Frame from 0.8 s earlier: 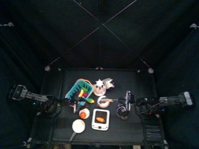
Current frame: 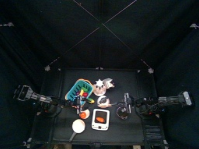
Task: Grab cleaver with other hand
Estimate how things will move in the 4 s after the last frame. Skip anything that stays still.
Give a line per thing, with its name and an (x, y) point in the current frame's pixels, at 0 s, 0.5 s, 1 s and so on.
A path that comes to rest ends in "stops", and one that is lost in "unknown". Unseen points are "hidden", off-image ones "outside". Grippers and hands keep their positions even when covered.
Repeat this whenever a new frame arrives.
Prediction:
toy cleaver: (106, 105) (104, 104) (103, 102) stops
robot's left gripper: (89, 105) (93, 106) (95, 105) stops
robot's right gripper: (117, 104) (117, 100) (115, 101) (115, 100) (114, 101) stops

